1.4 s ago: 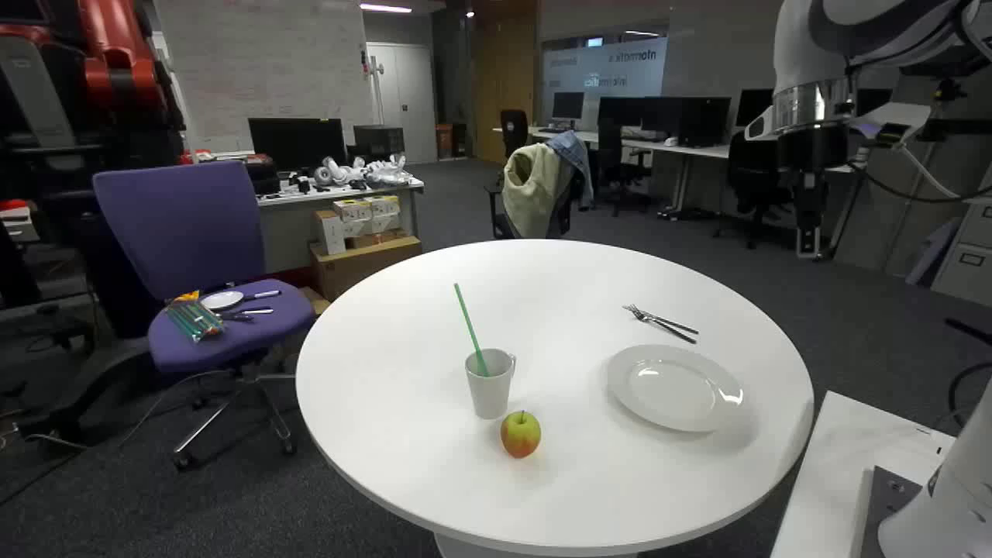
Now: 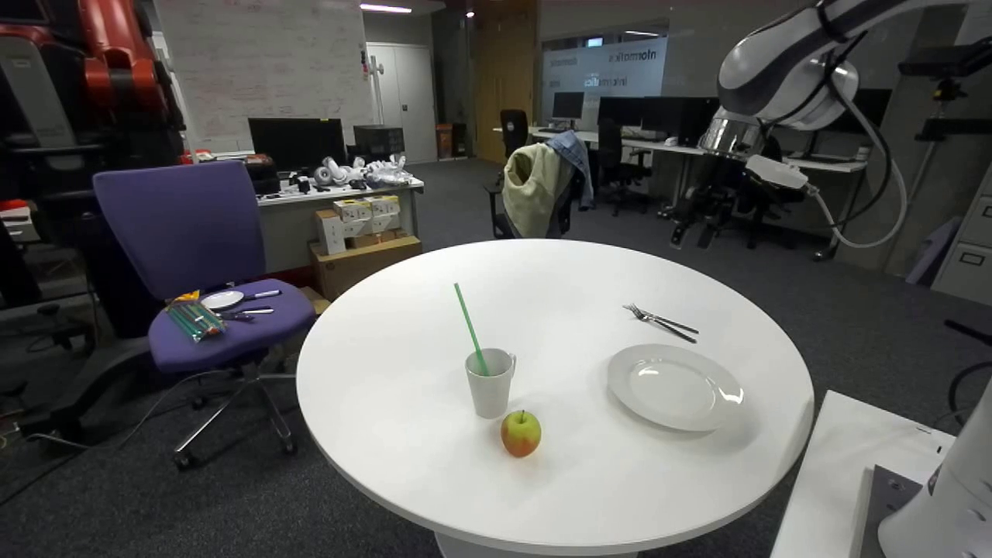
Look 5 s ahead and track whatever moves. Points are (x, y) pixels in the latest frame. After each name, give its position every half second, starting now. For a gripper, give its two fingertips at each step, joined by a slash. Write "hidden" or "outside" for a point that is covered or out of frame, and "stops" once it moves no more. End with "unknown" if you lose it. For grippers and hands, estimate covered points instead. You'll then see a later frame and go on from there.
gripper: (701, 249)/(676, 249) (689, 260)/(660, 260) (689, 260)/(660, 260) (671, 263)/(639, 261) (650, 279)/(619, 284) (659, 292)/(632, 305) (667, 296)/(643, 310) (668, 298)/(644, 311) (665, 315)/(643, 329) (669, 321)/(649, 335) (673, 324)/(662, 331)

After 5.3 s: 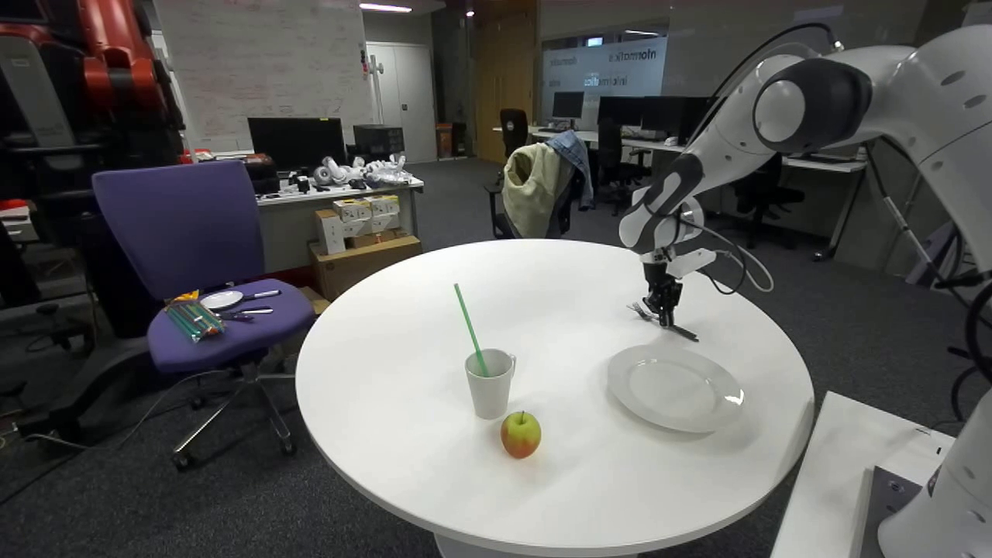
metal fork: (662, 322) (657, 323) (652, 324) (647, 325) (645, 327) (646, 325) (649, 316) (652, 307) (661, 301) (675, 299) (677, 298)
gripper: (671, 324)/(666, 326) (667, 324)/(665, 325) (658, 323)/(655, 325) (653, 326)/(650, 327) (658, 326)/(643, 333) (659, 332)/(646, 339) (655, 338)/(652, 340) (660, 329)/(657, 331) (675, 304)/(671, 305) (692, 306)/(688, 308) (698, 302)/(695, 305)

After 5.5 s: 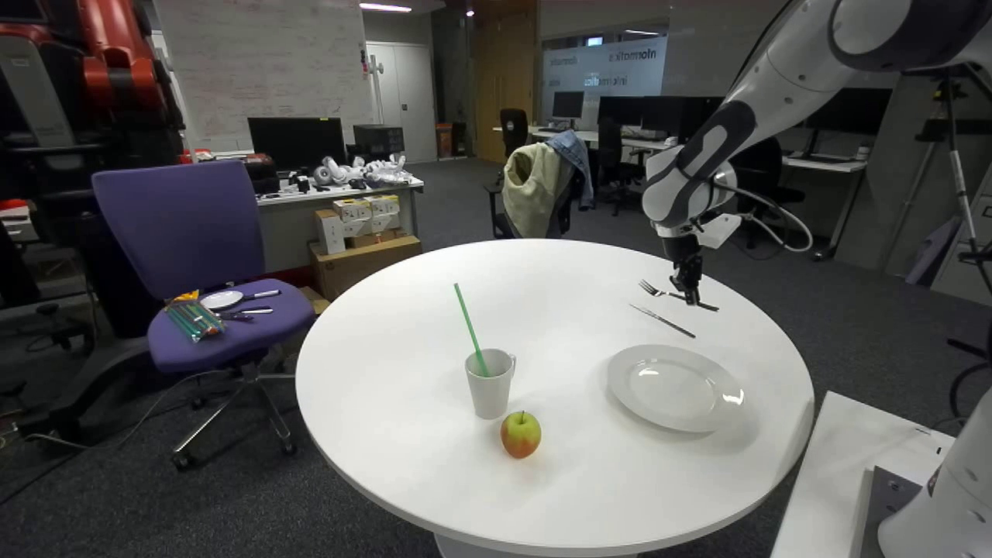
metal fork: (677, 296) (668, 299) (659, 302) (663, 323) (670, 348) (661, 354) (655, 367) (652, 377) (651, 383) stops
gripper: (695, 301)/(693, 304) (695, 301)/(693, 304) (680, 301)/(678, 305) (680, 336)/(679, 340) (690, 358)/(687, 361) (677, 365)/(674, 369) (673, 376)/(669, 380) (670, 387)/(666, 390) (669, 392)/(666, 396) stops

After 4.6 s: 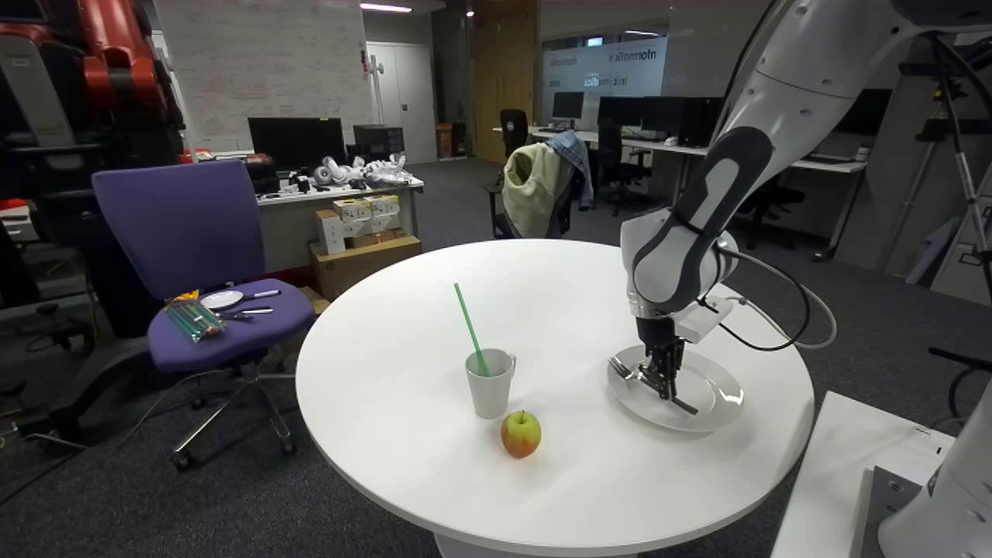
gripper: (670, 394)/(667, 398) (670, 397)/(667, 400) (673, 396)/(665, 406) (671, 382)/(655, 404) (664, 378)/(653, 396) (671, 395)/(668, 403) (678, 402)/(675, 409) (681, 405)/(678, 411) (683, 407)/(681, 412) stops

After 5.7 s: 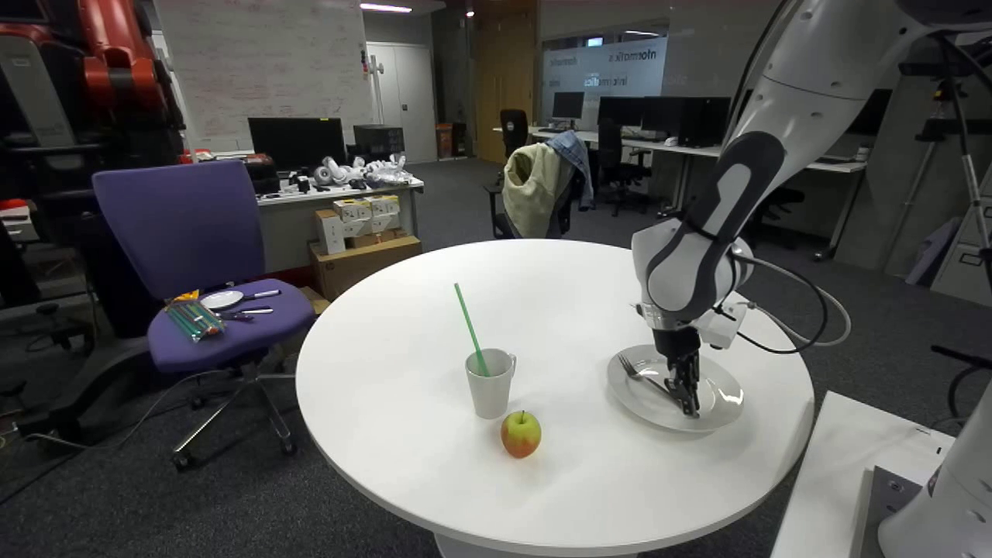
gripper: (693, 407)/(690, 414) (697, 406)/(695, 411) (698, 405)/(696, 411) (703, 400)/(696, 415) (709, 381)/(701, 403) (718, 362)/(706, 380) (706, 366)/(702, 372) (691, 378)/(691, 378) (687, 382)/(687, 382) (683, 379)/(683, 379) (676, 375)/(675, 375)

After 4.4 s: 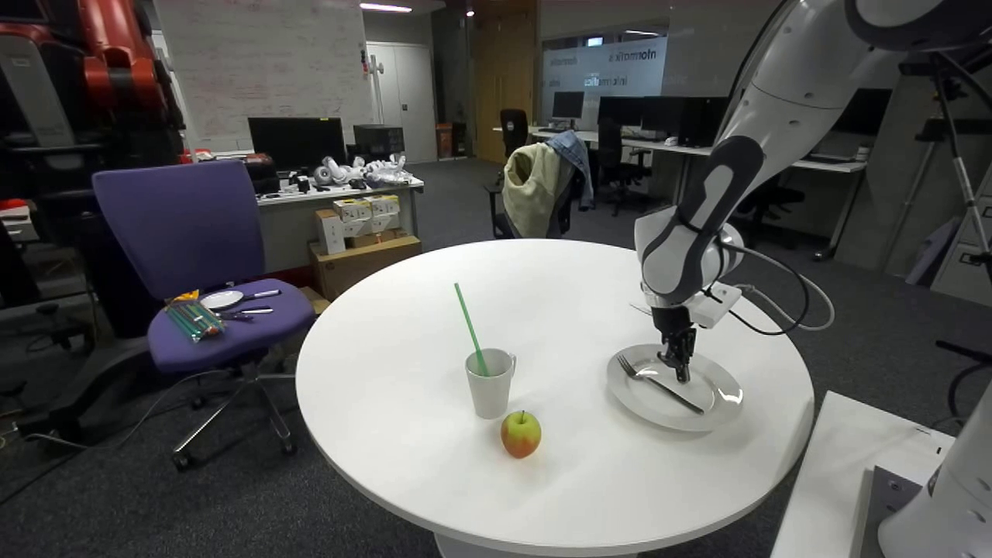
gripper: (684, 380)/(684, 380) (677, 375)/(677, 376) (666, 369)/(666, 369) (655, 362)/(654, 362) (647, 359)/(647, 359) (636, 362)/(636, 362) (634, 360)/(634, 360) (629, 352)/(629, 352) (626, 351)/(626, 351) (629, 355)/(629, 355) (638, 360)/(637, 360)

